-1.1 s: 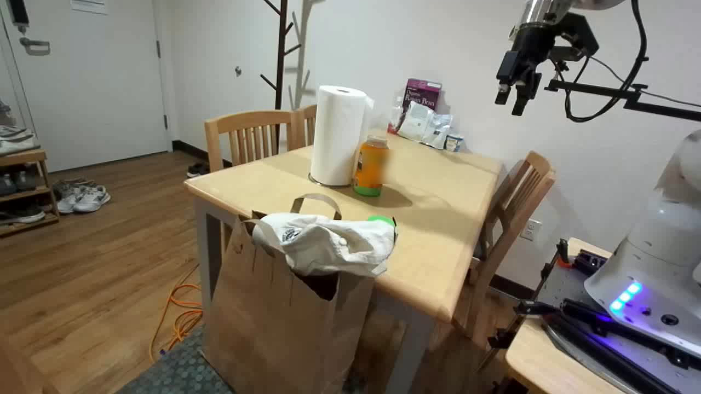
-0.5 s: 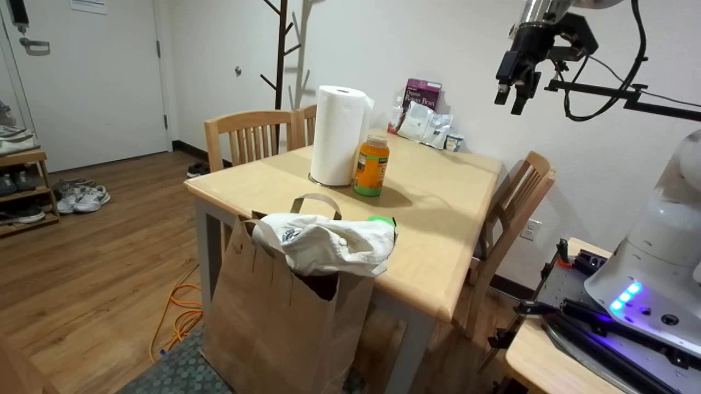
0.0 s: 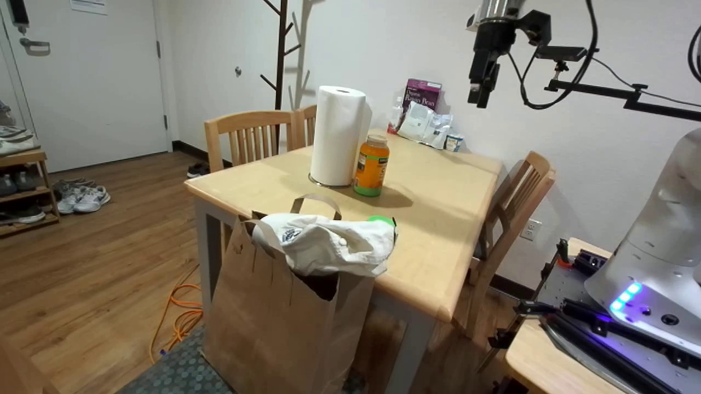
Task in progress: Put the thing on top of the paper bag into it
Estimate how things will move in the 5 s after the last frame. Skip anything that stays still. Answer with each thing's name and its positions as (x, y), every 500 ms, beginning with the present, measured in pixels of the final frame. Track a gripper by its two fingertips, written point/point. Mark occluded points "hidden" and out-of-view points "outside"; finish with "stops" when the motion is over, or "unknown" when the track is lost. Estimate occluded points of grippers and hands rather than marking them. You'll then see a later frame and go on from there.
gripper: (481, 108)/(472, 105) (439, 138)/(438, 138) (434, 141)/(440, 145) (422, 148)/(442, 158) (420, 146)/(443, 159) (376, 145)/(402, 160) (335, 163)/(368, 176) (309, 192)/(352, 199) (297, 215)/(337, 223) (302, 238)/(334, 257) (312, 260)/(329, 275)

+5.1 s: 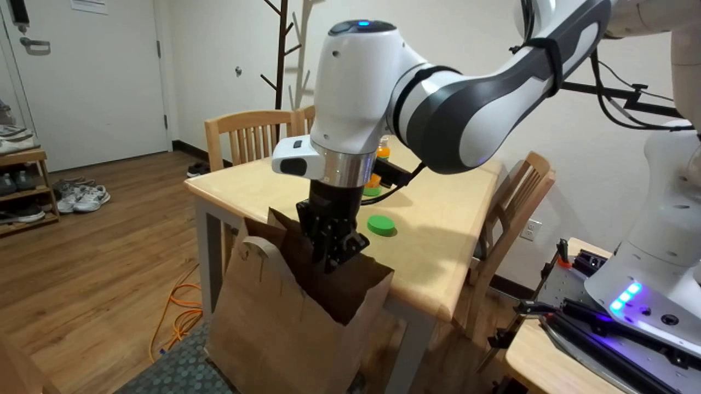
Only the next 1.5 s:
gripper: (317, 261)/(329, 271) (325, 239)/(343, 255) (322, 181)/(352, 210) (333, 119)/(354, 142)

